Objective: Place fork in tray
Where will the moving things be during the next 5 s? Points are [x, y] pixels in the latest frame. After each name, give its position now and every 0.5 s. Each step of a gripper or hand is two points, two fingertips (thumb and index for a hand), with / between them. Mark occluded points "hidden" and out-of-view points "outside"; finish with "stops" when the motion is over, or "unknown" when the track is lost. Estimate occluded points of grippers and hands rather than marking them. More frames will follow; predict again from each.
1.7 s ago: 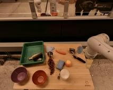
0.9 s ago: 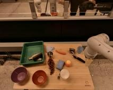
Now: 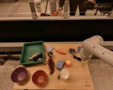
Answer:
hand on the left: [59, 11]/[57, 11] [55, 12]/[53, 12] [52, 13]/[50, 13] [51, 13]/[49, 14] [52, 14]/[50, 14] [53, 14]/[51, 14] [54, 14]/[52, 15] [55, 15]/[53, 15] [56, 12]/[54, 12] [58, 9]/[56, 9] [59, 6]/[58, 6]
robot's right gripper: [82, 66]/[78, 54] [80, 67]/[76, 54] [80, 67]/[76, 54] [80, 67]/[76, 54] [80, 67]/[76, 54] [80, 67]/[76, 54] [80, 67]/[76, 54] [79, 67]/[75, 55] [73, 68]/[68, 56] [68, 70]/[63, 58] [65, 71]/[60, 59]

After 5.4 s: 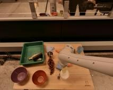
dark maroon bowl: [43, 15] [43, 15] [43, 15] [41, 14] stops
hand on the left: [61, 3]/[59, 3] [58, 15]/[56, 15] [48, 13]/[46, 13] [44, 12]/[43, 12] [44, 12]/[42, 12] [49, 14]/[47, 15] [63, 11]/[62, 12] [63, 14]/[62, 15] [57, 15]/[56, 15] [51, 16]/[49, 16] [54, 13]/[52, 13]
robot's right gripper: [64, 72]/[59, 60] [63, 73]/[58, 61] [62, 74]/[58, 62] [63, 73]/[58, 61] [64, 72]/[57, 61] [65, 70]/[55, 61] [65, 68]/[55, 62] [65, 67]/[53, 62] [65, 67]/[53, 63] [65, 68]/[53, 64] [65, 68]/[53, 65]

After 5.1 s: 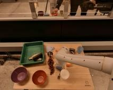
blue sponge: [60, 65] [60, 65] [60, 65] [60, 66] [60, 66] [60, 66] [60, 66] [60, 66] [60, 67] [60, 67] [59, 67]
hand on the left: [55, 13]/[53, 13] [61, 3]/[59, 3] stops
robot's right gripper: [65, 68]/[53, 65] [65, 70]/[54, 67] [65, 72]/[53, 70] [65, 73]/[53, 70] [64, 73]/[53, 71] [65, 73]/[53, 71] [66, 72]/[54, 70] [67, 72]/[55, 69] [65, 72]/[56, 70] [64, 73]/[54, 71] [62, 73]/[55, 72]

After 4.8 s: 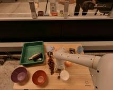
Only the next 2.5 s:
robot's right gripper: [63, 73]/[54, 71] [62, 73]/[55, 72] [62, 73]/[55, 71] [62, 73]/[55, 71] [62, 72]/[55, 71] [62, 72]/[56, 71]

